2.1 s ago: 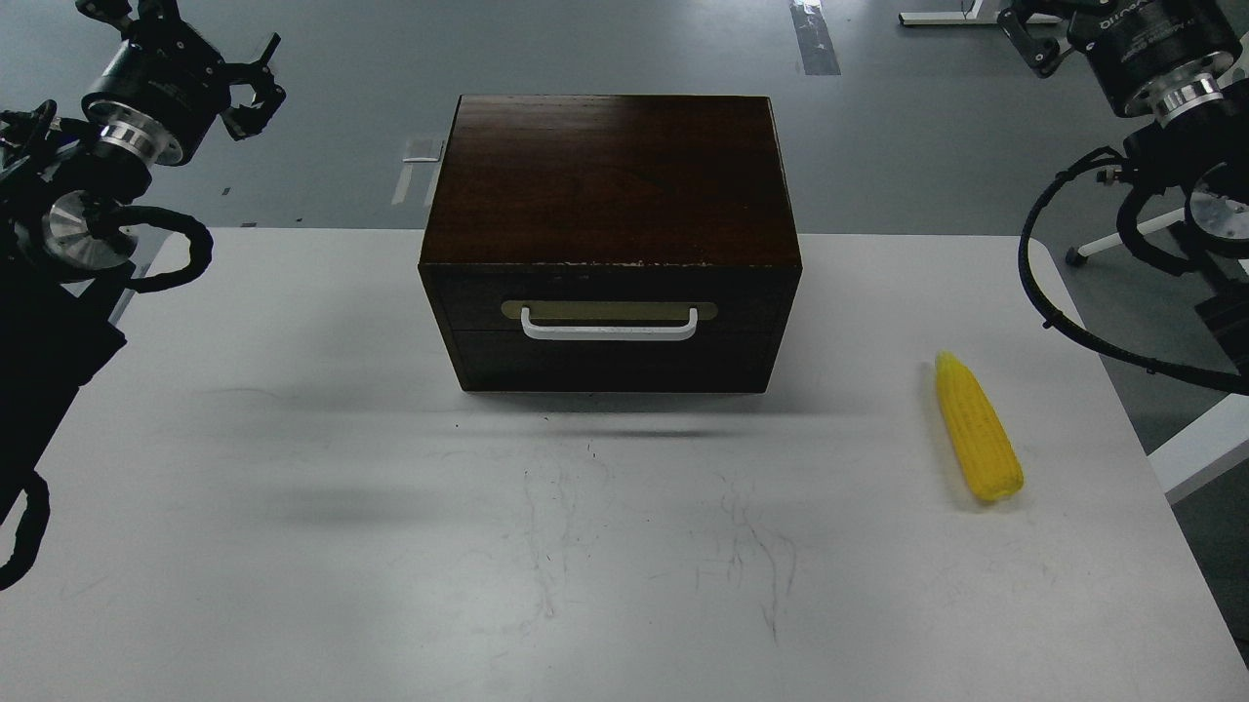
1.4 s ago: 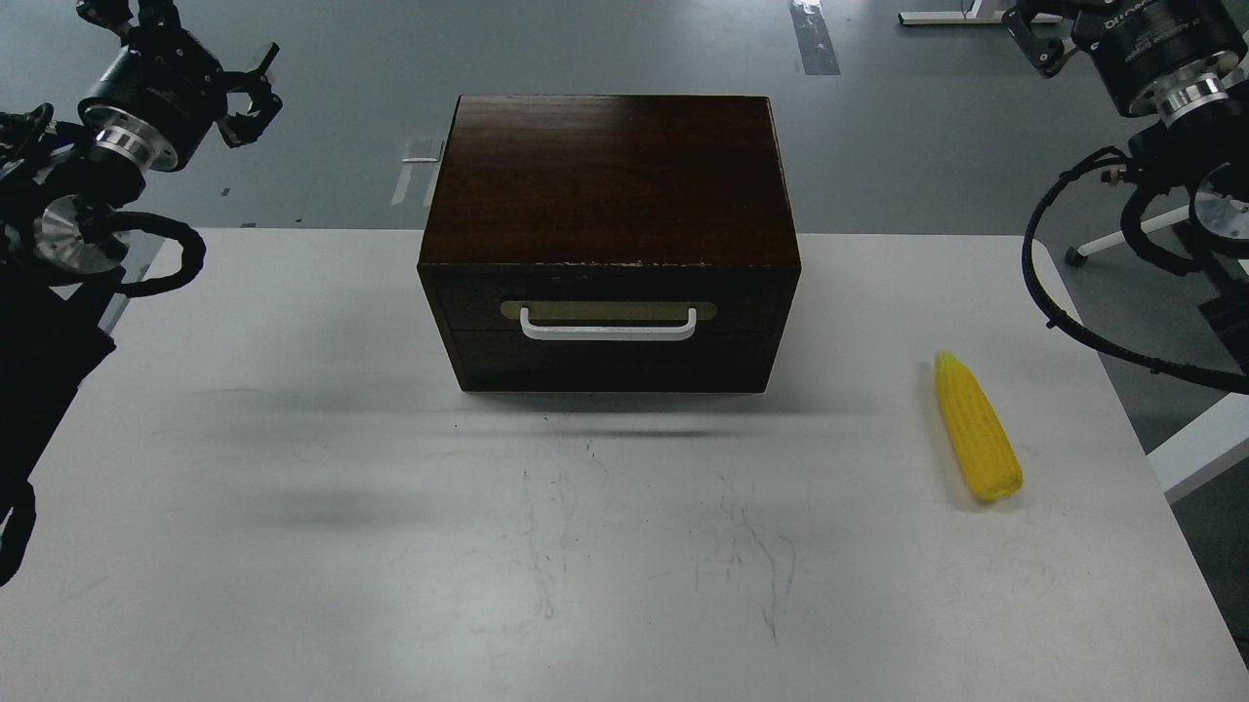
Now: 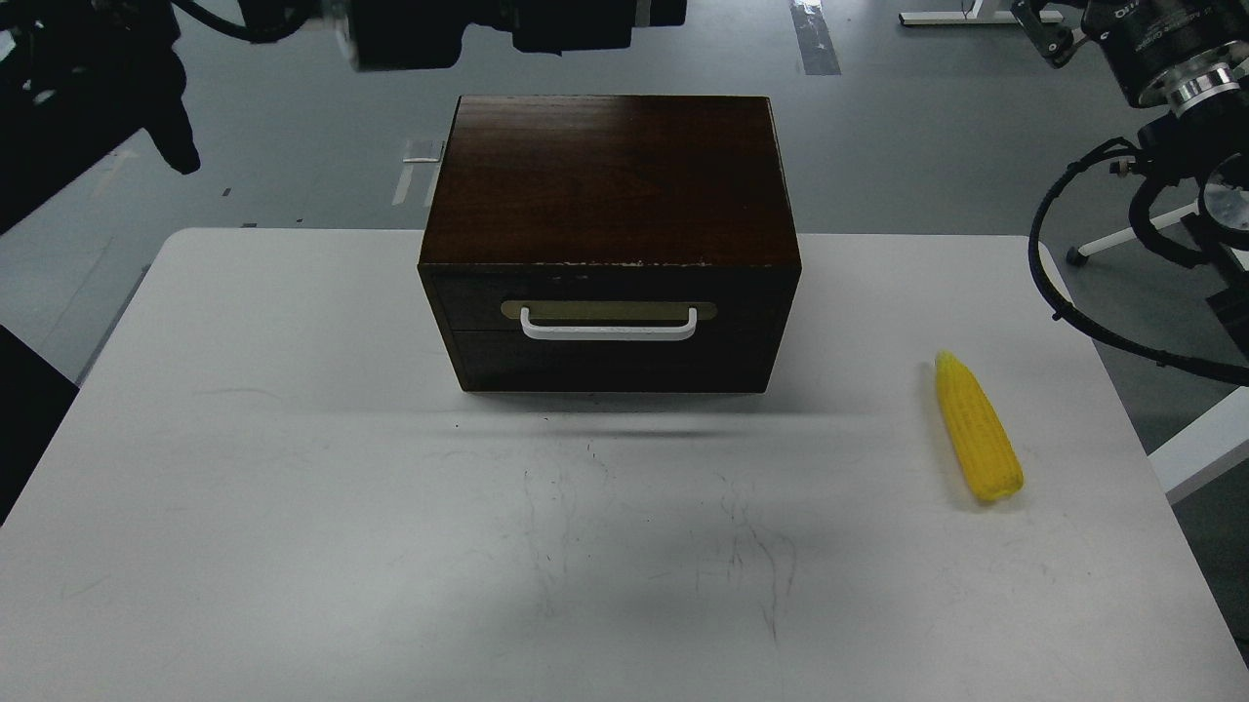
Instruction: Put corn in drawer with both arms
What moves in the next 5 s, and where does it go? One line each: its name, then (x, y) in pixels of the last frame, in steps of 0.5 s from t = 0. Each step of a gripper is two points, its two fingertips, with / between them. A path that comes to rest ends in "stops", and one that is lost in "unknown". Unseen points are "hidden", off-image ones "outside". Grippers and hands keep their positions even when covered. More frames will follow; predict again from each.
wooden drawer with white handle: (609, 304) (609, 304) (609, 304) (609, 304) (609, 304) (609, 304) (609, 305) (609, 313) (609, 322) (609, 333) (609, 341)
robot's left gripper: outside (692, 321)/(672, 236) (627, 384)/(622, 302) (581, 385)/(572, 309) (599, 387)/(592, 311) (615, 388)/(608, 314) (605, 398)/(601, 336) (612, 407)/(611, 351) (617, 420)/(618, 362) (613, 437)/(617, 378) (607, 462)/(613, 402)
robot's right gripper: outside outside outside/(1015, 37) (1124, 11)/(1019, 79) (1128, 11)/(1022, 78) (1137, 7)/(1029, 74) (1138, 6)/(1030, 73) (1138, 5)/(1030, 72) (1143, 3)/(1034, 70) outside/(1046, 65) outside/(1051, 64)

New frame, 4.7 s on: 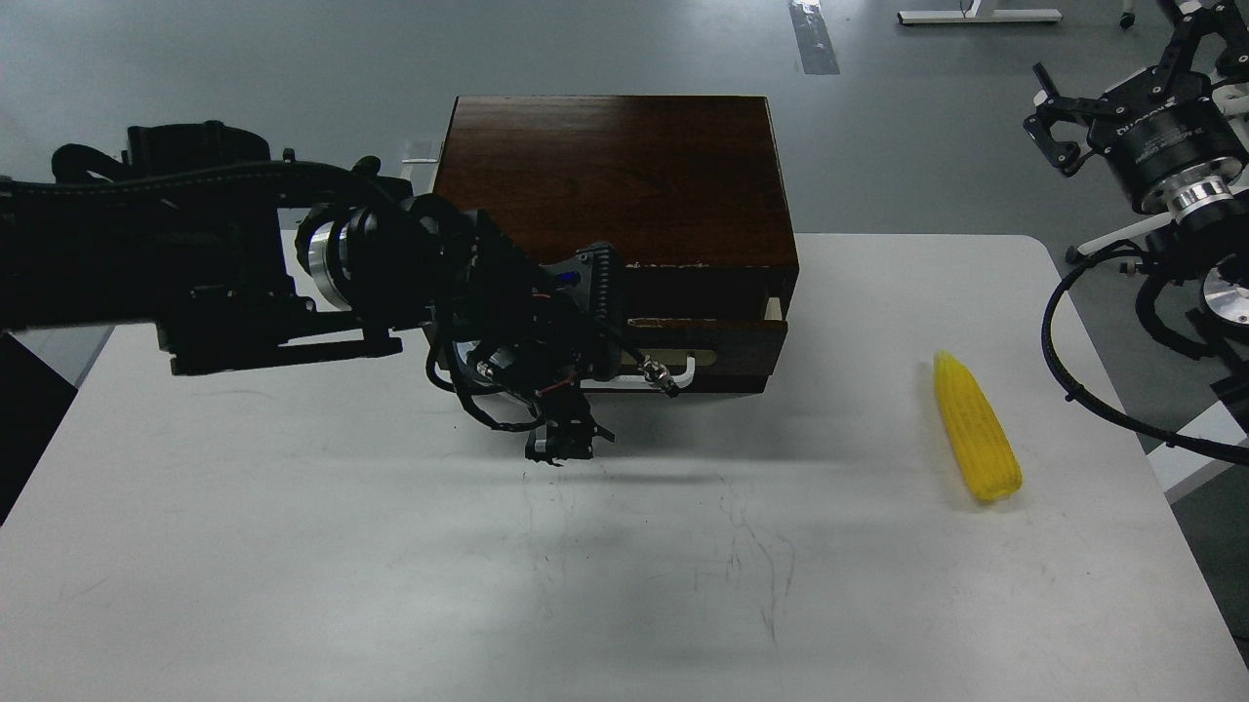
wooden drawer with white handle: (609, 337) (609, 345) (609, 355) (609, 365) stops
robot's left gripper: (606, 455)/(611, 396) (612, 469)/(618, 408) (614, 480)/(622, 417) (614, 511)/(627, 444) (616, 525)/(633, 445) (737, 426)/(707, 337) outside outside outside outside outside
robot's right gripper: outside/(1046, 64) outside/(1050, 64) outside/(1050, 64) outside/(1051, 64) outside/(1051, 63) outside/(1090, 45) outside (1004, 100)/(1065, 144) (956, 287)/(1033, 288) (927, 391)/(982, 389) (944, 426)/(974, 425)

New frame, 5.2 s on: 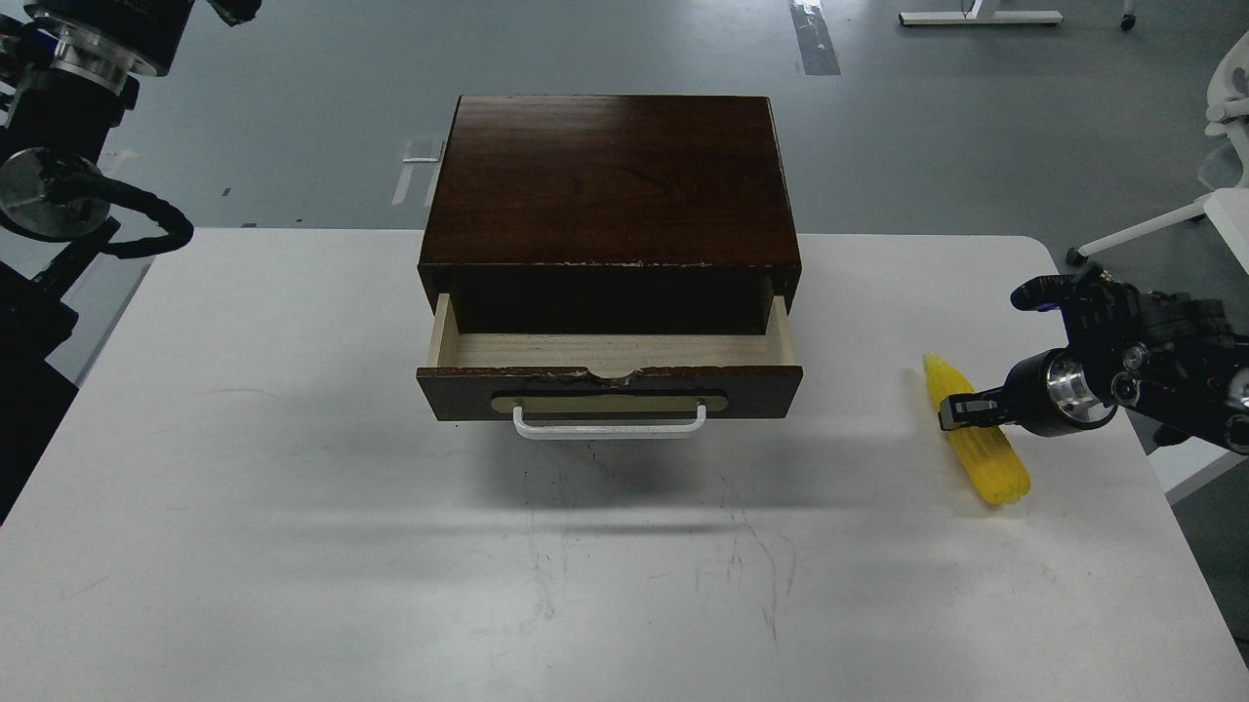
yellow corn cob: (978, 433) (928, 253) (702, 141) (588, 252) (594, 301) (599, 317) (603, 333) (605, 330) (601, 333) (567, 333) (574, 345)
robot's left gripper: outside outside outside outside outside/(234, 12) outside/(238, 17) outside/(237, 22) outside/(234, 19) outside/(235, 15) outside/(234, 11) outside/(233, 3)
robot's right gripper: (957, 422)/(959, 422) (944, 223)/(944, 223) (648, 135)/(648, 135) (551, 254)/(551, 254) (578, 312)/(578, 312) (593, 355)/(597, 317) (594, 365)/(600, 313) (595, 361)/(602, 307) (594, 365)/(603, 304) (578, 366)/(594, 275) (427, 78)/(513, 15)

